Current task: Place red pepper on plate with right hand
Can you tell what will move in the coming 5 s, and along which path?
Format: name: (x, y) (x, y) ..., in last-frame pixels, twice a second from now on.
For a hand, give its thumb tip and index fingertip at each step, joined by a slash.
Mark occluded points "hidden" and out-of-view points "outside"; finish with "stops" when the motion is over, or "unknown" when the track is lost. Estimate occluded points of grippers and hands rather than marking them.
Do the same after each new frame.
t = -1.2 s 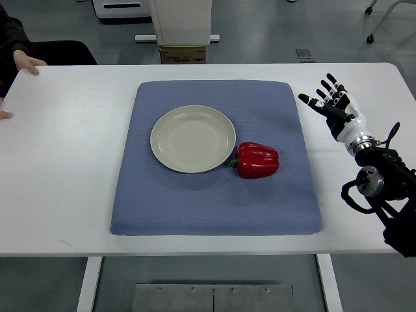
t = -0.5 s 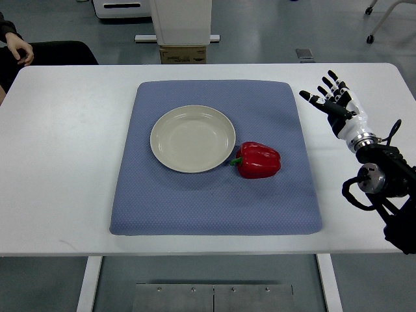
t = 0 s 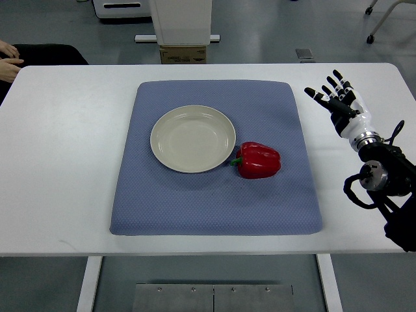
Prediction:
red bell pepper: (257, 161) (257, 161) (257, 161) (257, 161) (257, 161) (257, 161) (257, 161) (257, 161) (257, 161) (256, 156) (254, 133)
right robot hand: (305, 90)/(322, 86) (303, 90)/(321, 87) (302, 88)/(319, 84) (296, 91)/(313, 85) (281, 113)/(297, 94) (266, 145)/(269, 105) (260, 167)/(248, 121) (257, 183)/(234, 136) (258, 181)/(236, 141) (260, 173)/(241, 138) (256, 149)/(244, 114)
human hand on the left: (23, 61)/(22, 70) (3, 77)/(5, 83) outside outside outside outside outside outside outside outside outside

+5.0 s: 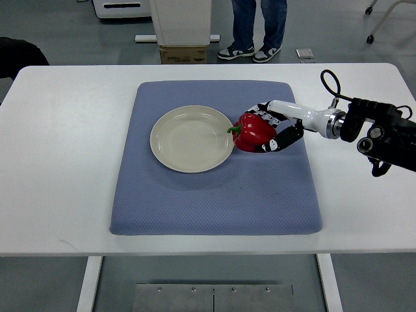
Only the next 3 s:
red bell pepper: (254, 133) (208, 123) (172, 131) (180, 128) (188, 129) (192, 132) (194, 133)
right robot hand: (256, 149)/(244, 114) (213, 140)/(203, 101) (176, 147)/(169, 109) (181, 142)/(180, 106) (188, 144)/(188, 109) (195, 144)/(193, 98) (221, 110)/(232, 62)

